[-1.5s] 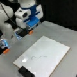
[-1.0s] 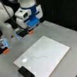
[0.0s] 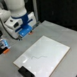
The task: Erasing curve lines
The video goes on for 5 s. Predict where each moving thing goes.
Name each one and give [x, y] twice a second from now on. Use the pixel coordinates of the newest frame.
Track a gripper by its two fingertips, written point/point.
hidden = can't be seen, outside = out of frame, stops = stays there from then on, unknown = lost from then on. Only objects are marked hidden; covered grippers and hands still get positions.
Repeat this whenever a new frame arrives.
gripper: [22, 39]/[30, 33] [18, 47]/[28, 40] [13, 56]/[24, 48] [11, 64]/[21, 55] [12, 69]/[23, 59] [15, 71]/[25, 61] [17, 73]/[26, 63] [19, 75]/[28, 65] [21, 76]/[29, 66] outside/[30, 68] outside/[30, 68]

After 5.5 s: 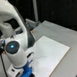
black whiteboard eraser: [26, 73] [26, 73] [27, 73] [27, 73] [27, 71] [24, 68] [23, 65] [22, 62] [22, 60] [24, 59] [26, 58]
gripper: outside/[30, 69] outside/[30, 70] outside/[29, 71] [25, 76]/[29, 71] [24, 74]/[30, 68] [22, 69]/[28, 64] [19, 65]/[25, 61] [18, 62]/[25, 58] [19, 59]/[25, 56] [21, 58]/[27, 56] [23, 57]/[29, 55]

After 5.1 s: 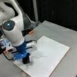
black whiteboard eraser: [26, 58] [26, 58] [26, 57] [27, 57] [27, 58] [27, 59] [27, 59] [28, 60] [30, 60] [33, 59] [35, 59]
gripper: [23, 57]/[29, 55] [23, 56]/[29, 54] [24, 56]/[29, 54] [25, 56]/[31, 54] [25, 57]/[31, 55] [24, 57]/[30, 56] [25, 58]/[31, 56] [27, 59]/[32, 57] [28, 59]/[34, 57] [31, 58]/[37, 56] [33, 58]/[38, 55]

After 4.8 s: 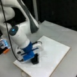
black whiteboard eraser: [34, 59] [36, 58] [39, 59] [42, 58] [45, 58] [48, 58] [51, 57] [50, 57] [50, 58] [44, 59] [37, 60]
gripper: [32, 58]/[38, 56] [34, 58]/[40, 55] [37, 58]/[42, 56] [40, 58]/[45, 55] [43, 57]/[48, 55] [45, 57]/[50, 55] [48, 57]/[54, 54] [49, 56]/[55, 54] [47, 57]/[53, 55] [41, 58]/[47, 56] [34, 59]/[40, 56]

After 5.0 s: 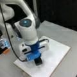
black whiteboard eraser: [37, 60] [28, 64] [24, 67] [23, 70] [24, 73] [25, 74] [25, 74] [26, 74] stops
gripper: [34, 59]/[40, 56] [24, 65]/[30, 61] [20, 69]/[26, 64] [19, 73]/[24, 67] outside/[26, 71] outside/[26, 71] outside/[27, 71] outside/[28, 71] outside/[28, 72] outside/[30, 70] outside/[27, 67]

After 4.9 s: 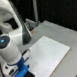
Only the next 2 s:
gripper: outside/[28, 68] [17, 70]/[26, 61] [20, 63]/[29, 55] [23, 59]/[33, 51] [26, 55]/[35, 47]

